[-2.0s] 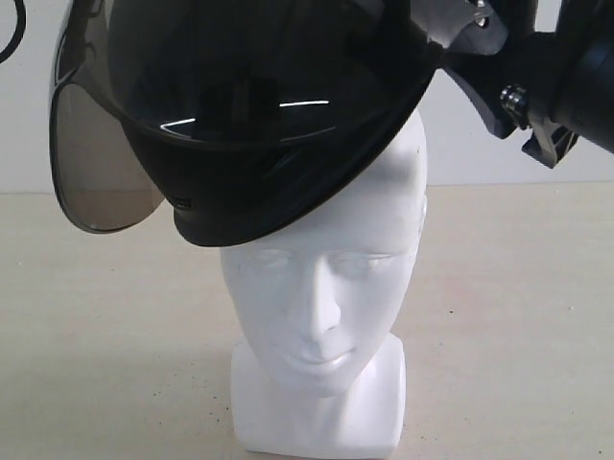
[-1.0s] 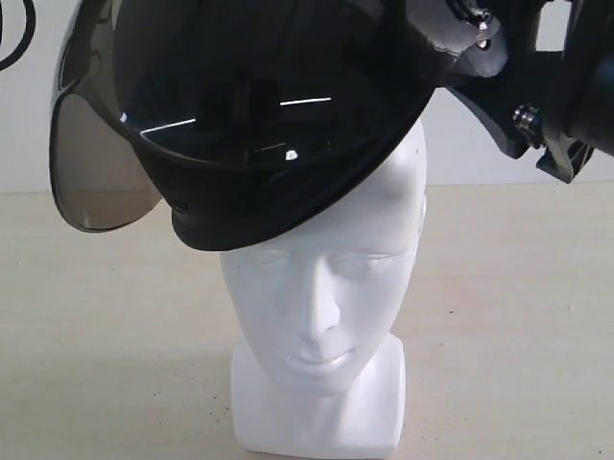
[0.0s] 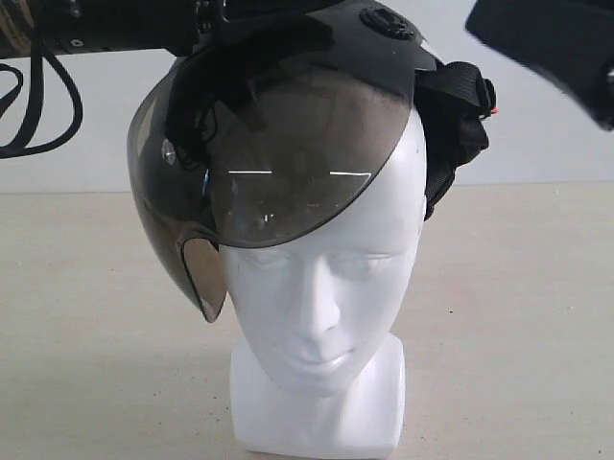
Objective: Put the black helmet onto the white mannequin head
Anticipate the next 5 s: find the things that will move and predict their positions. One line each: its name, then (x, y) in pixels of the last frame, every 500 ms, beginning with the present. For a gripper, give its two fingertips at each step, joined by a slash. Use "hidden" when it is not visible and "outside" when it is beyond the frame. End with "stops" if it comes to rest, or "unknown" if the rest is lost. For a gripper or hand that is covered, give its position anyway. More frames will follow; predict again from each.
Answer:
black helmet with tinted visor: (290, 140) (290, 140) (290, 140) (290, 140) (290, 140) (290, 140) (290, 140) (290, 143) (292, 151) (296, 156) (306, 165)
left gripper: (342, 0)/(326, 29) (342, 0)/(326, 29) (344, 0)/(327, 29) (345, 0)/(328, 29) (345, 0)/(328, 29) (345, 0)/(328, 29) (345, 0)/(328, 29) (348, 2)/(330, 31) (373, 16)/(354, 42) (473, 57)/(447, 71) (474, 126)/(451, 135)
right gripper: outside outside outside (466, 36)/(506, 107) (453, 50)/(484, 119) (452, 69)/(479, 133) (444, 84)/(460, 137) (447, 116)/(445, 133) (444, 146)/(440, 166) (448, 170)/(446, 191) (453, 210)/(452, 235)

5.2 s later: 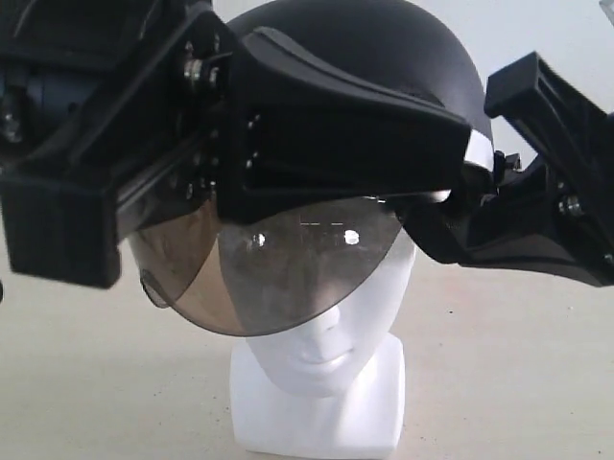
black helmet with tinted visor: (311, 169) (321, 180) (323, 186) (313, 193) (312, 196) (319, 196) (326, 195) (320, 195) stops
left gripper: (464, 156)/(443, 165) (455, 254)/(436, 249) (472, 362)/(451, 340) (380, 180)/(363, 182) (293, 68)/(280, 77) (245, 20)/(235, 30) (246, 22)/(236, 31) (246, 22)/(236, 31) (246, 22)/(236, 31) outside outside
right gripper: (455, 228)/(455, 255) (457, 259)/(453, 287) (447, 263)/(434, 281) (453, 256)/(438, 282) (467, 246)/(456, 269) (487, 227)/(480, 248) (497, 207)/(494, 228) (487, 203)/(496, 222) (483, 201)/(519, 220) outside outside

